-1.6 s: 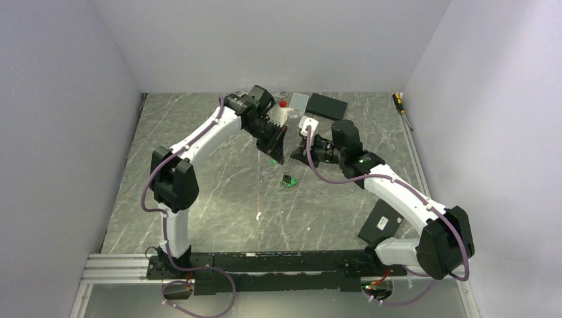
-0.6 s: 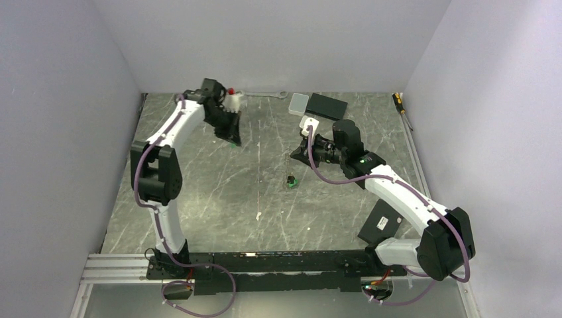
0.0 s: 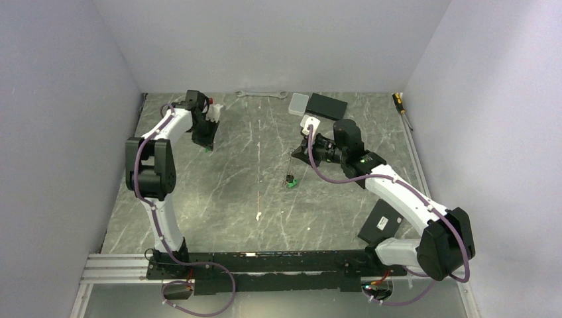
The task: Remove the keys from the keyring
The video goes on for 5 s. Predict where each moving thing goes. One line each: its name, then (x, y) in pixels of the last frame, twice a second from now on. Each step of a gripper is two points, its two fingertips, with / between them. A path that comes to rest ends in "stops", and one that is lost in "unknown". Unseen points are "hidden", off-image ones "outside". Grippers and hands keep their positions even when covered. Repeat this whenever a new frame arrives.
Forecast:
large flat metal keyring: (290, 169) (290, 169) (289, 168) (288, 166) (288, 164) (289, 164) (292, 165) (293, 163) (294, 159) (293, 155) (292, 150)
key with black tag: (290, 179) (290, 179) (289, 179) (285, 177) (284, 175) (282, 174) (278, 172) (277, 169) (276, 165) (271, 161) (266, 156)
robot's left gripper: (213, 149)/(213, 149) (209, 154)/(213, 155) (216, 145)/(230, 148) (244, 144)/(255, 150) (273, 159)/(281, 166) (279, 162)/(286, 166) (283, 159)/(288, 162) (286, 158)/(286, 158) (284, 152)/(284, 152) (284, 149)/(284, 149) (282, 141)/(282, 141)
robot's right gripper: (292, 154)/(292, 153) (292, 154)/(292, 153) (291, 153)/(291, 153) (290, 152)/(290, 152) (291, 149)/(292, 149) (291, 149)/(291, 149) (290, 150)/(290, 150) (293, 150)/(302, 143) (307, 146)/(316, 132) (305, 149)/(307, 143) (300, 148)/(300, 148)

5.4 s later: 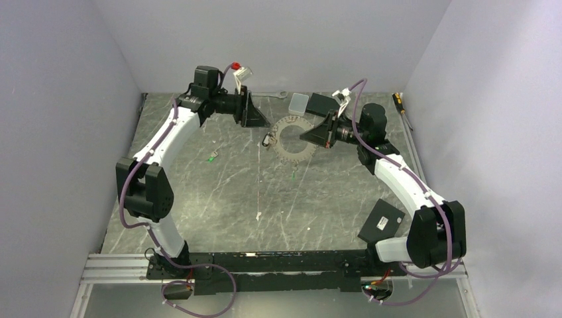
large flat metal keyring: (294, 138) (297, 131) (302, 120) (303, 111) (301, 109) (300, 110) (301, 110) (298, 121) (300, 137) (296, 162) (297, 180)
key with green tag: (293, 172) (289, 163) (297, 153) (296, 142) (292, 141) (292, 142) (289, 144) (282, 147) (276, 148) (274, 164) (267, 179)
key with black tag: (267, 141) (271, 128) (282, 115) (299, 109) (295, 112) hidden hidden (291, 119) (295, 126) (291, 156) (300, 166)
robot's left gripper: (266, 120)/(270, 125) (258, 125)/(263, 129) (258, 139)/(264, 143) (281, 140)/(285, 149) (292, 137)/(295, 146) (294, 140)/(296, 145) (294, 143)/(294, 143) (284, 147)/(284, 147) (278, 148)/(278, 148) (276, 170)/(276, 170) (274, 180)/(274, 180)
robot's right gripper: (301, 135)/(301, 135) (302, 126)/(302, 126) (307, 117)/(308, 117) (310, 108)/(311, 108) (308, 108)/(308, 108) (307, 108)/(307, 108) (309, 107)/(309, 108) (306, 120)/(307, 121) (305, 141)/(310, 142) (307, 167)/(317, 167) (313, 176)/(322, 169)

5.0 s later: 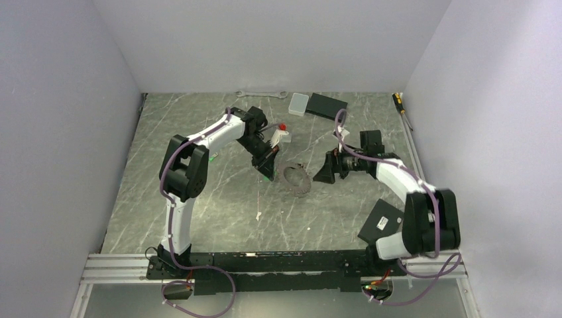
large flat metal keyring: (297, 180) (294, 182) (296, 182) (297, 183) (295, 183) (291, 182) (290, 182) (290, 183) (289, 183) (287, 183) (279, 181)
key with black tag: (300, 166) (293, 167) (291, 175) hidden hidden hidden hidden hidden hidden hidden (285, 167)
robot's right gripper: (313, 178)/(323, 171) (294, 169)/(296, 160) (285, 175)/(287, 165) (283, 174)/(284, 166) (283, 171)/(283, 170) (284, 167)/(285, 166) (280, 167)/(282, 160) (280, 173)/(281, 166) (280, 175)/(281, 167) (281, 172)/(282, 170) (283, 166)/(283, 166)

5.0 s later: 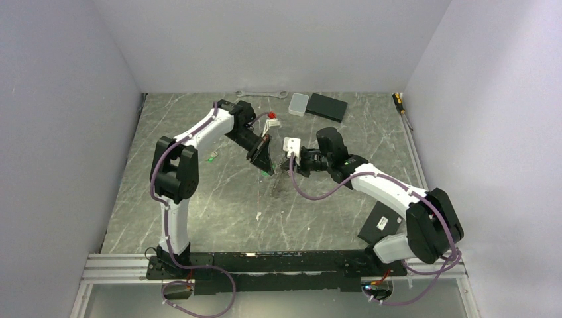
key with black tag: (285, 167) (284, 172) (284, 173) (283, 172) (284, 172) (284, 172) (283, 173) (283, 172) (282, 174) (281, 180) (279, 187)
robot's right gripper: (282, 166)/(282, 166) (282, 167)/(282, 167) (283, 170)/(283, 170) (283, 174)/(283, 174) (284, 175)/(284, 174) (284, 173)/(284, 172) (283, 172)/(283, 171) (283, 173)/(283, 173) (288, 180)/(289, 170) (299, 168)/(301, 159) (303, 157)/(305, 149)

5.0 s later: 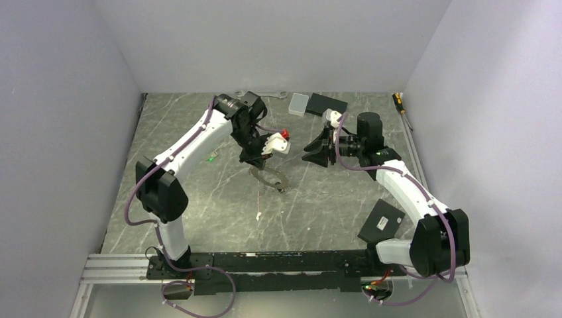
large flat metal keyring: (269, 177) (279, 184) (281, 189) (280, 187) (282, 184) (282, 183) (280, 184) (282, 183) stops
key with black tag: (279, 186) (282, 196) (281, 207) (272, 204) (271, 194) (271, 194) (275, 207) (289, 205) stops
robot's left gripper: (263, 169)/(263, 169) (273, 174)/(273, 174) (275, 176)/(275, 176) (276, 175)/(276, 175) (277, 174)/(277, 174) (278, 174)/(278, 174) (276, 172)/(276, 172) (274, 169)/(274, 169) (273, 172)/(273, 172) (277, 177)/(277, 177) (284, 181)/(284, 181)
robot's right gripper: (302, 158)/(303, 149) (285, 171)/(285, 162) (283, 176)/(283, 168) (282, 177)/(282, 169) (281, 176)/(283, 170) (280, 174)/(281, 169) (281, 172)/(281, 172) (282, 169)/(282, 168) (284, 169)/(284, 168) stops

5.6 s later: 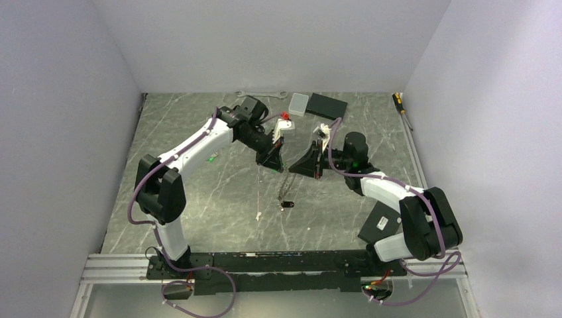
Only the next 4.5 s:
large flat metal keyring: (286, 184) (285, 183) (286, 182) (291, 183) (291, 182) (286, 175) (286, 173) (281, 175) (278, 168) (279, 165)
key with green tag: (280, 170) (281, 170) (284, 176) (285, 177) (283, 175) (277, 164) (281, 162) (283, 162) (279, 161) (268, 161)
key with black tag: (286, 205) (284, 206) (286, 204) (292, 207) (291, 205) (288, 201) (281, 195) (275, 196) (270, 177) (270, 173)
robot's right gripper: (289, 169)/(289, 168) (290, 168)/(290, 168) (291, 165)/(291, 165) (291, 165)/(291, 165) (294, 165)/(295, 165) (293, 171)/(294, 165) (288, 162)/(290, 155) stops

